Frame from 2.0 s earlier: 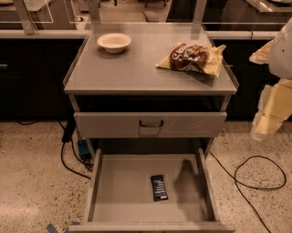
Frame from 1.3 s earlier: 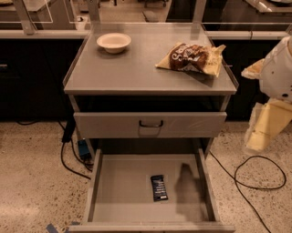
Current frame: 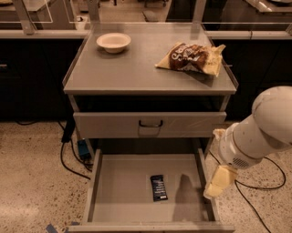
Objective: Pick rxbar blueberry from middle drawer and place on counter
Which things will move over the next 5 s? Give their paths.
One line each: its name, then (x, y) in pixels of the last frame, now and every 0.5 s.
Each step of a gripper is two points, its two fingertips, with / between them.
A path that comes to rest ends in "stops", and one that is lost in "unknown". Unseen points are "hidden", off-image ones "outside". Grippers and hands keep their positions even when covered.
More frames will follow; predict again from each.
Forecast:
robot gripper: (208, 197)/(214, 132) (200, 201)/(207, 139) (193, 201)/(200, 142) (181, 202)/(189, 147) (171, 204)/(178, 153) (164, 213)/(172, 162) (162, 216)/(170, 166) (157, 216)/(165, 169) (151, 216)/(160, 170) (148, 213)/(157, 170) (149, 212)/(157, 170)

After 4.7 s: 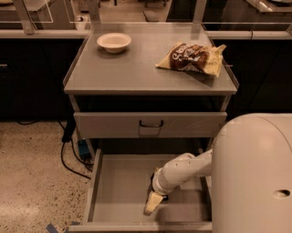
dark blue rxbar blueberry: (159, 188) (159, 188) (159, 188) (159, 188) (159, 189) (159, 189) (159, 189) (161, 192) (164, 194) (166, 194) (165, 192)
robot gripper: (147, 212)/(156, 170) (149, 212)/(157, 171) (151, 212)/(158, 171) (152, 212)/(159, 172) (152, 212)/(158, 172) (152, 211)/(158, 172) (152, 210)/(157, 173) (152, 202)/(155, 180) (152, 195)/(154, 186) (153, 193)/(155, 185) (153, 190)/(155, 184)

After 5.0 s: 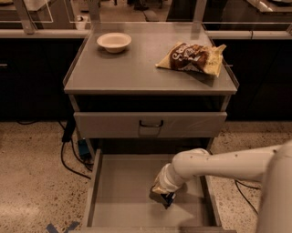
dark blue rxbar blueberry: (165, 192) (171, 189) (172, 185) (169, 178) (162, 163) (160, 156) (160, 144) (158, 125) (154, 107) (149, 91) (143, 73)
robot gripper: (153, 190)/(155, 184) (160, 187)/(161, 181) (161, 183)/(161, 178) (158, 176)/(158, 170) (150, 162)/(150, 156) (147, 155)/(147, 148) (147, 143)/(146, 137) (144, 124)/(143, 118) (139, 106)/(138, 100) (134, 90)/(133, 84) (130, 73)/(127, 68)

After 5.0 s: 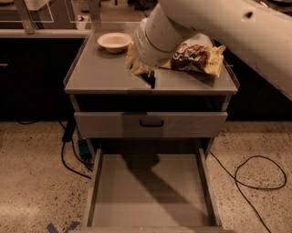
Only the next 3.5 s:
dark blue rxbar blueberry: (143, 73) (136, 70) (128, 68) (126, 72) (124, 75) (123, 78) (124, 80) (124, 81)
robot gripper: (130, 73)/(127, 68) (124, 70)/(120, 65) (117, 66)/(114, 61) (115, 71)/(112, 67) (113, 77)/(109, 72) (112, 82)/(108, 75) (115, 85)/(106, 73) (116, 87)/(105, 71)

